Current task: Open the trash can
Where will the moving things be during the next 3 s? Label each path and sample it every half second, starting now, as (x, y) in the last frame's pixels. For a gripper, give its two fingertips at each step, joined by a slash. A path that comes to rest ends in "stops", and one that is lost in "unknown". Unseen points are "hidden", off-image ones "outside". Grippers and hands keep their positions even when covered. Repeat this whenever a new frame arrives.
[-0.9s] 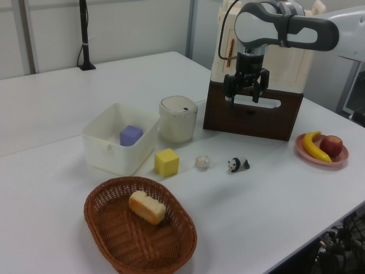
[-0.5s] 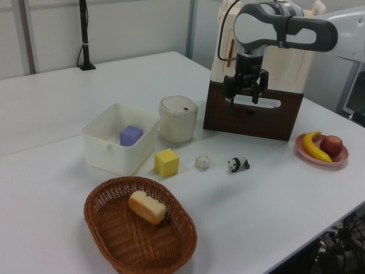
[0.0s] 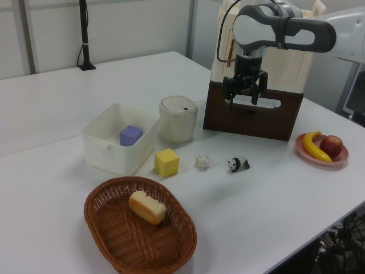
gripper: (253, 104)/(230, 109) (249, 105)/(227, 110) (242, 108)/(222, 113) (211, 101)/(206, 102) (185, 95)/(180, 97) (180, 105)/(176, 107) (183, 99)/(178, 101)

